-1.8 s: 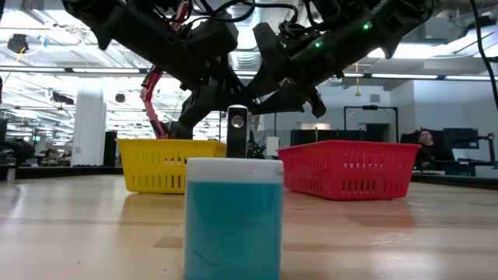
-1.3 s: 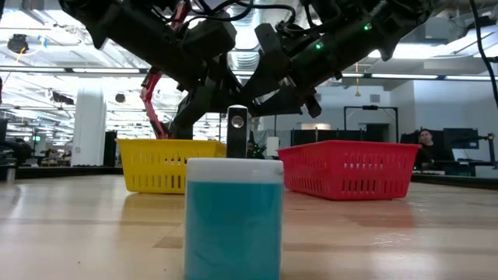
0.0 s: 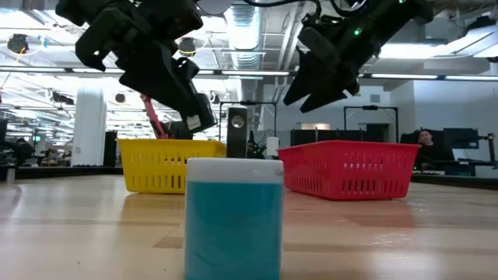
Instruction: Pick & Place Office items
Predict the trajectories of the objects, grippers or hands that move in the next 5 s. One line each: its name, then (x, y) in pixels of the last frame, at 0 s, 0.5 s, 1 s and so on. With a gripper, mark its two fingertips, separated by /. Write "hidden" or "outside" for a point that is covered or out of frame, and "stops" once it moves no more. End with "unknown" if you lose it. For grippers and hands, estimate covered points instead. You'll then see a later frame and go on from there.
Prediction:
small black box with white label: (198, 114) (198, 142) hidden hidden hidden hidden hidden hidden hidden hidden hidden
robot's left gripper: (203, 117)/(193, 116) (205, 142)/(195, 144) (200, 149)/(189, 149) (195, 152)/(183, 153) (196, 152)/(183, 153) (202, 78)/(188, 69) (220, 44)/(183, 1) (208, 13)/outside (243, 53)/outside (268, 128)/(236, 110) (259, 192)/(212, 238)
robot's right gripper: (286, 103)/(302, 111) (286, 83)/(301, 95) (287, 85)/(301, 97) (287, 85)/(301, 97) (289, 88)/(303, 99) (300, 67)/(311, 82) (331, 45)/(332, 68) (329, 57)/(341, 86) (336, 90)/(354, 119) (349, 60)/(365, 101) (351, 52)/(366, 97)

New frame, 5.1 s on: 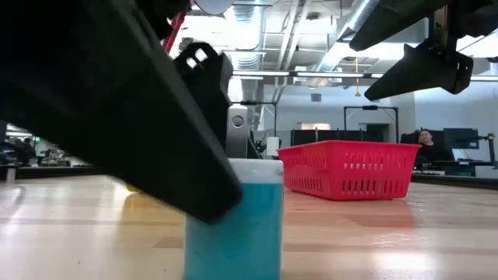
teal and white item with metal tab: (234, 210) (242, 205) (235, 195) (199, 87) (192, 54) (212, 108) (218, 131) (216, 140) (211, 148) (216, 138) (219, 140)
robot's left gripper: (265, 183)/(227, 219) (262, 181)/(245, 197) (259, 188)/(246, 197) (225, 8)/outside (193, 72)/(190, 67) (214, 105)/(214, 102) (217, 130)/(218, 130) (212, 139)/(213, 139) (208, 145)/(208, 145) (212, 138)/(212, 137) (217, 137)/(218, 136)
robot's right gripper: (351, 53)/(366, 97) (352, 54)/(366, 97) (352, 54)/(367, 97) (367, 36)/(377, 85) (355, 40)/(366, 84) (333, 59)/(349, 92) (329, 65)/(345, 94) (331, 68)/(347, 96) stops

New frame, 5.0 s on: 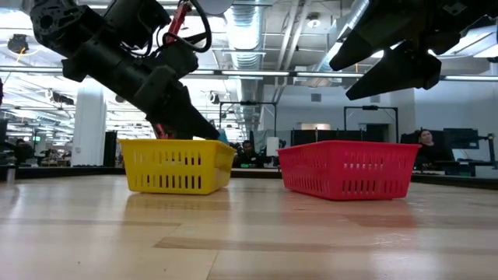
robot's left gripper: (217, 137)/(218, 136) (218, 139)/(218, 138) (221, 143)/(219, 143) (223, 140)/(221, 141) (224, 140)/(222, 142) (223, 146)/(220, 148) (221, 150)/(218, 152) (218, 154)/(215, 157) (218, 150)/(214, 152) (194, 77)/(188, 67) (163, 70)/(158, 59)
robot's right gripper: (332, 69)/(347, 97) (332, 70)/(348, 97) (333, 73)/(349, 98) (327, 76)/(345, 101) (327, 76)/(345, 101) (328, 77)/(345, 101) (328, 77)/(345, 101) (328, 77)/(345, 101) (328, 76)/(345, 101) (356, 80)/(371, 88) (331, 64)/(332, 82)

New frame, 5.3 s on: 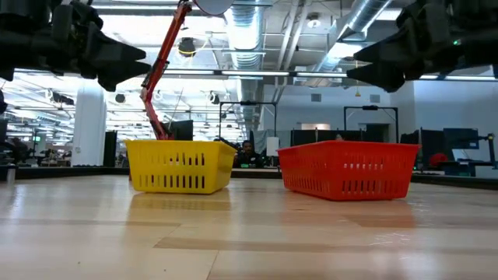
robot's left gripper: (152, 67)/(146, 56) (148, 78)/(145, 68) (147, 76)/(146, 67) (147, 74)/(145, 66) (146, 65)/(144, 57) (138, 67)/(134, 60) (141, 84)/(137, 79) (142, 96)/(138, 92) (142, 92)/(138, 88) (140, 77)/(136, 71) (138, 69)/(134, 62)
robot's right gripper: (352, 57)/(346, 74) (355, 68)/(351, 83) (368, 76)/(363, 89) (382, 77)/(377, 90) (381, 80)/(376, 94) stops

